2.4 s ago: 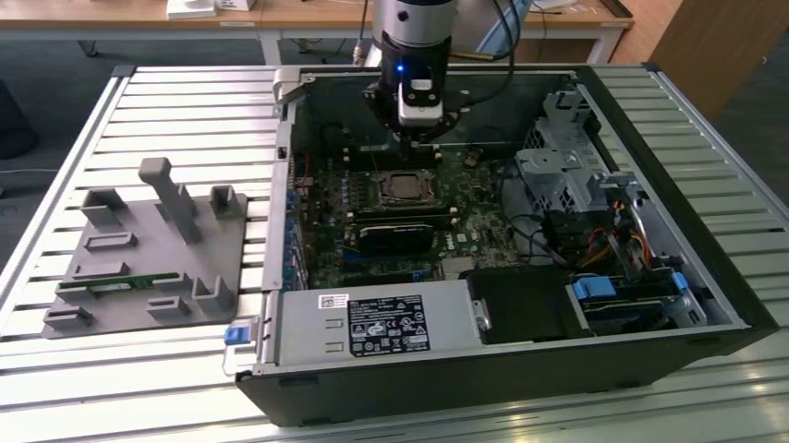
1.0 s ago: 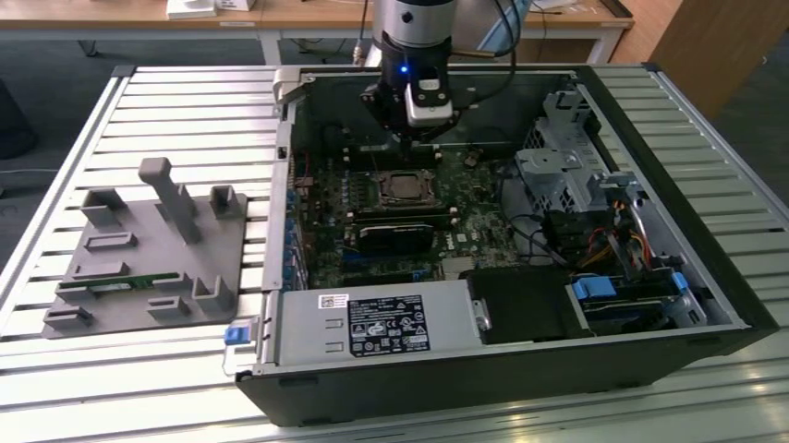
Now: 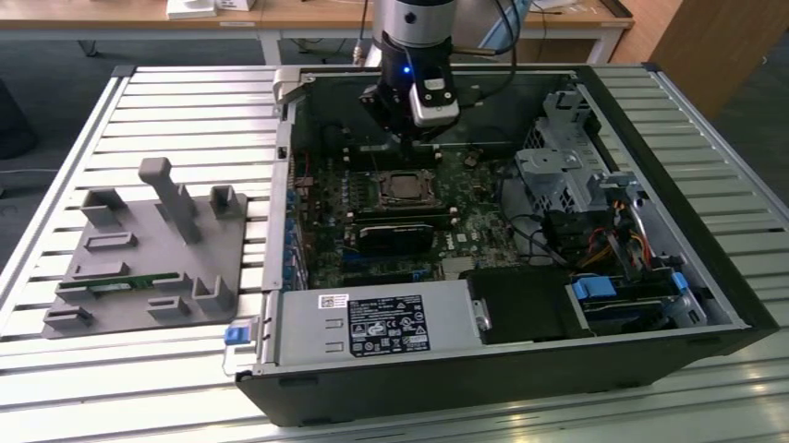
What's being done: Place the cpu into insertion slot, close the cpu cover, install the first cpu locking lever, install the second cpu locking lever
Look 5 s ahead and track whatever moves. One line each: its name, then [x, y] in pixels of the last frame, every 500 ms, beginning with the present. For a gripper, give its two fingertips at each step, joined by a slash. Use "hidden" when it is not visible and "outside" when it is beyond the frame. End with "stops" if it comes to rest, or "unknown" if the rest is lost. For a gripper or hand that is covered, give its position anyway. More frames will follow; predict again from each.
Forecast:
gripper: [406, 164]/[406, 164] [406, 164]/[406, 164] [406, 164]/[406, 164] [406, 164]/[406, 164] [406, 164]/[405, 164] [406, 164]/[405, 164] [405, 164]/[405, 164] [401, 164]/[401, 164] [391, 165]/[391, 165] [388, 165]/[388, 165] [384, 166]/[383, 166]

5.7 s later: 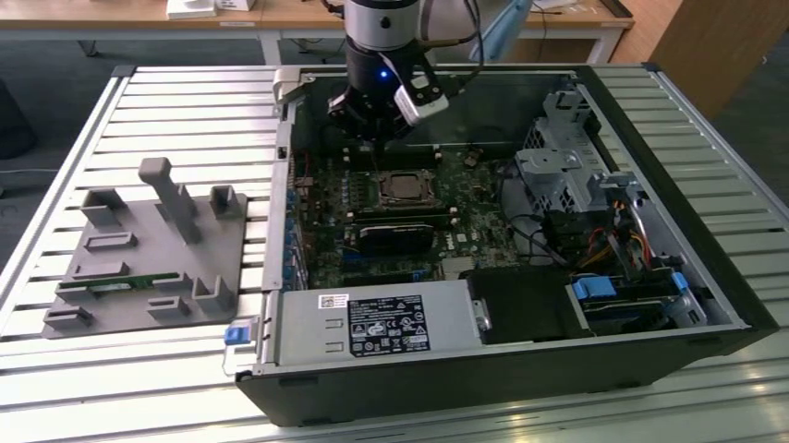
metal CPU locking lever: [375, 159] [375, 159] [375, 159] [375, 159] [375, 159] [375, 159] [375, 159] [375, 159] [378, 158] [386, 158] [393, 160]
gripper: [378, 167]/[378, 167] [376, 167]/[376, 167] [372, 167]/[371, 168] [369, 167]/[368, 167] [366, 166]/[365, 166] [363, 164]/[363, 164] [361, 160]/[361, 160] [361, 156]/[361, 156] [369, 156]/[369, 156] [381, 155]/[381, 155] [390, 155]/[389, 155]

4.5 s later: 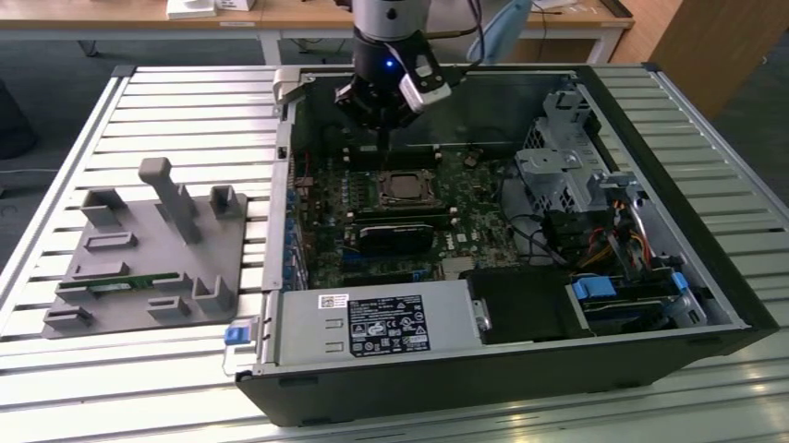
metal CPU locking lever: [386, 158] [393, 160] [398, 161] stops
gripper: [381, 155]/[381, 155] [390, 155]/[389, 155] [389, 152]/[389, 152] [389, 154]/[388, 154] [394, 156]/[394, 156] [397, 158]/[396, 158] [398, 161]/[397, 161] [400, 162]/[400, 162] [404, 162]/[404, 162] stops

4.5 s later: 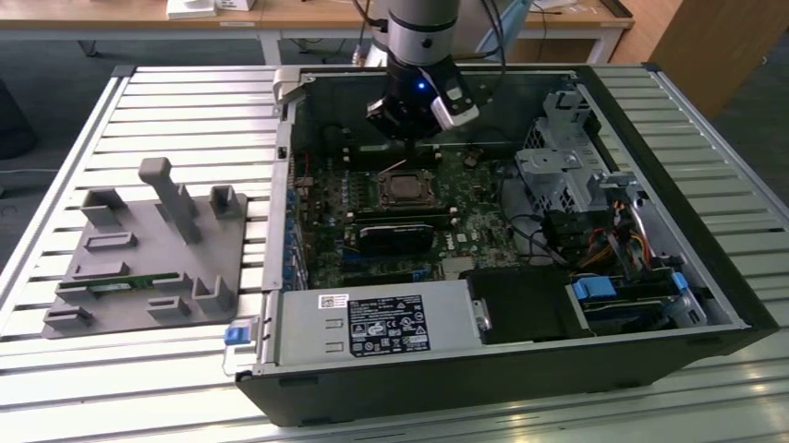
gripper: [407, 163]/[406, 163] [409, 165]/[408, 165] [410, 168]/[410, 168] [412, 170]/[411, 170] [412, 173]/[412, 173] stops

